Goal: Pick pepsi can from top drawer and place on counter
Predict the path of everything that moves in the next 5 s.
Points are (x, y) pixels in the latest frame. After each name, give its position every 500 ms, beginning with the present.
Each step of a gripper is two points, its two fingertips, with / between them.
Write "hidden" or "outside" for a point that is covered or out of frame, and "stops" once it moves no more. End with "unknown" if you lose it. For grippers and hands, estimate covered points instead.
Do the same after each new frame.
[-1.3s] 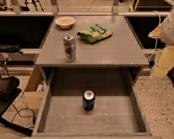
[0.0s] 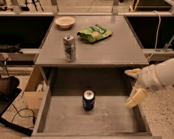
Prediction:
blue pepsi can: (89, 100) (89, 100) (89, 100) (89, 100) (89, 100) (89, 100) (89, 100) (88, 101) (88, 100) (88, 99) (88, 96)
white gripper with yellow fingers: (125, 72)/(125, 106) (115, 80)/(111, 113) (106, 85)/(101, 118) (102, 86)/(96, 119) (97, 88)/(91, 120) (92, 86)/(86, 117) (86, 87)/(80, 112) (84, 89)/(80, 107) (82, 91)/(80, 103) (83, 90)/(81, 102) (83, 86)/(81, 98)

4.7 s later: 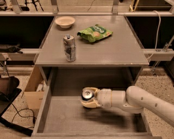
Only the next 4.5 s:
blue pepsi can: (88, 99) (91, 91) (99, 75) (108, 56) (116, 37) (117, 37) (119, 42) (119, 45) stops
white gripper with yellow fingers: (83, 90)/(81, 101) (87, 81)/(83, 92) (96, 64)/(91, 74) (104, 45)/(99, 54) (113, 26)/(107, 34) (115, 28)/(109, 34) (117, 34)/(111, 39) (117, 36)/(111, 41) (117, 36)/(111, 42) (120, 35)/(107, 48)

